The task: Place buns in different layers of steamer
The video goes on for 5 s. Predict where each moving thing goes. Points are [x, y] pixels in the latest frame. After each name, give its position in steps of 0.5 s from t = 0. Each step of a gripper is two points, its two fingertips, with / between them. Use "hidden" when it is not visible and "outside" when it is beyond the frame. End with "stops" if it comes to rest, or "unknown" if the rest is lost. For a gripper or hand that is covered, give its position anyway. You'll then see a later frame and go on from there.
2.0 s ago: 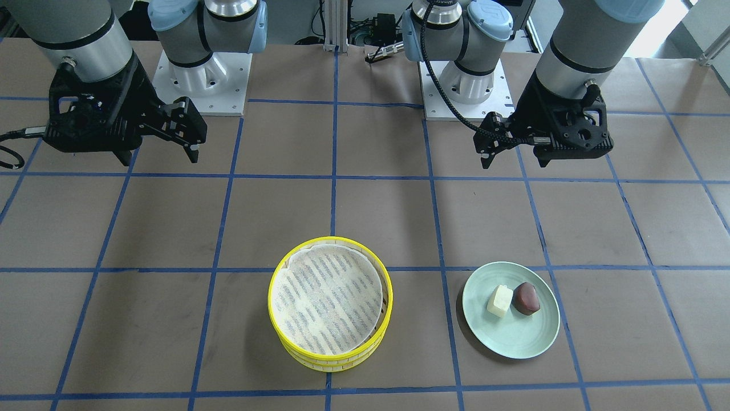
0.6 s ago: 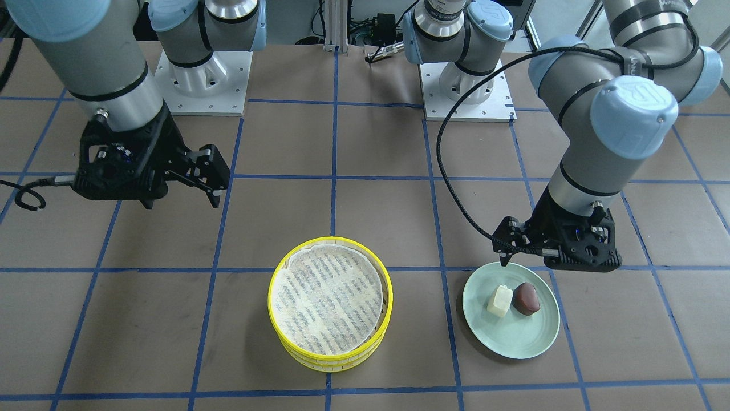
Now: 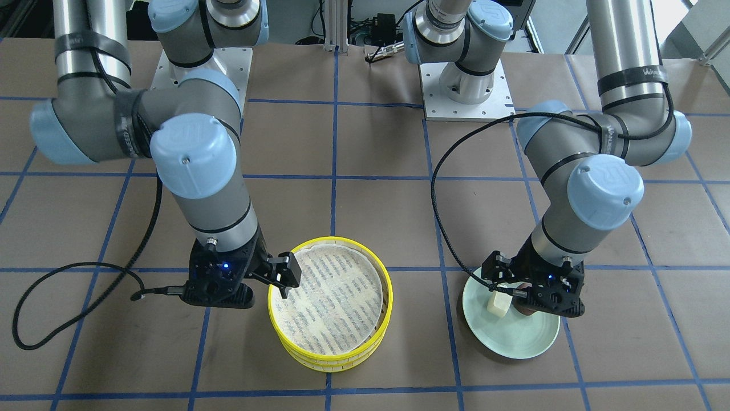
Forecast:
yellow steamer layer with white liner: [331, 299] [331, 299] [331, 299] [330, 300] [330, 302] [310, 299] [232, 281] [191, 273] [162, 267] [146, 265] [167, 269]
white bun: [500, 300] [500, 300] [500, 300] hidden hidden hidden [468, 312] [427, 312] [372, 313] [332, 316] [339, 326]
robot's left gripper: [540, 298]/[492, 288] [530, 311]/[487, 296] [522, 314]/[481, 299] [517, 314]/[484, 302] [505, 311]/[497, 309] [518, 315]/[512, 313] [495, 315]/[490, 314] [404, 313]/[399, 312] [341, 313]/[337, 311] [336, 321]/[323, 313] [353, 324]/[313, 303]
robot's right gripper: [283, 292]/[231, 289] [295, 308]/[247, 304] [295, 306]/[250, 303] [285, 305]/[263, 303] [276, 302]/[271, 302] [268, 298]/[263, 298] [188, 283]/[183, 282] [91, 267]/[85, 268] [75, 268]/[69, 268] stops

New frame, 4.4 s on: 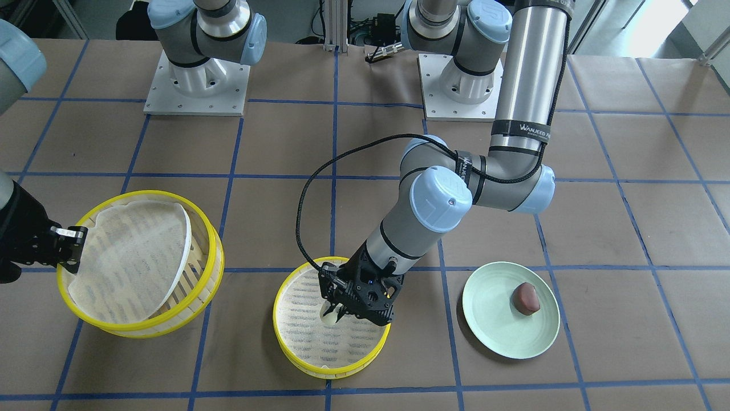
yellow steamer layer with white liner: [140, 264] [161, 268] [183, 272] [215, 282] [280, 309] [318, 319] [328, 312] [328, 308] stops
white bun: [331, 314] [337, 324] [343, 334] [348, 341] hidden hidden hidden hidden hidden hidden hidden
robot's left gripper: [333, 318]/[326, 315] [349, 324]/[315, 306] [383, 312]/[338, 294] [474, 289]/[424, 281] [544, 280]/[496, 281] [557, 278]/[516, 284] [551, 293]/[511, 300] [544, 296]/[506, 302] [541, 295]/[504, 301] [531, 294]/[506, 298] [523, 298]/[515, 300]
robot's right gripper: [77, 268]/[71, 268] [78, 267]/[72, 268] [88, 266]/[83, 266] [164, 284]/[159, 284] [234, 307]/[230, 306] [261, 307]/[256, 306] [274, 298]/[270, 297] [274, 294]/[270, 293] [275, 292]/[271, 291] [280, 291]/[276, 290] [281, 289]/[274, 287]

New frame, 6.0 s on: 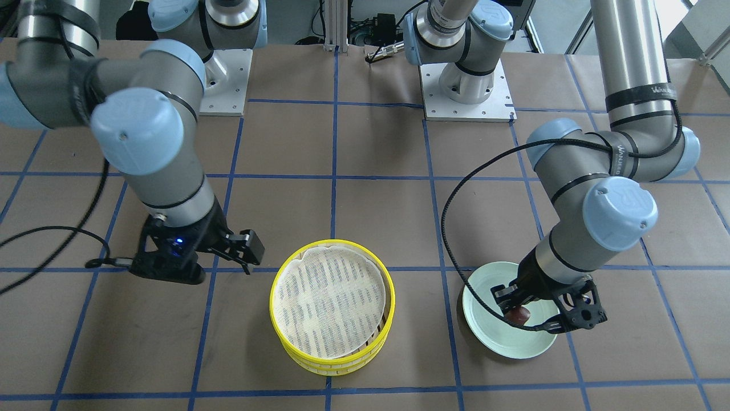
brown bun: [517, 312] [439, 307] [395, 305] [385, 306] [374, 306] [366, 305] stops
robot's left gripper: [511, 307]/[505, 308] [438, 309]/[431, 310] [368, 302]/[361, 302] [351, 303]/[337, 302] [373, 298]/[326, 295] [436, 270]/[385, 274] [516, 226]/[464, 232] [528, 204]/[476, 212] [512, 204]/[460, 209] stops
robot's right gripper: [254, 272]/[203, 266] [198, 190]/[138, 189] [193, 177]/[132, 177] stops

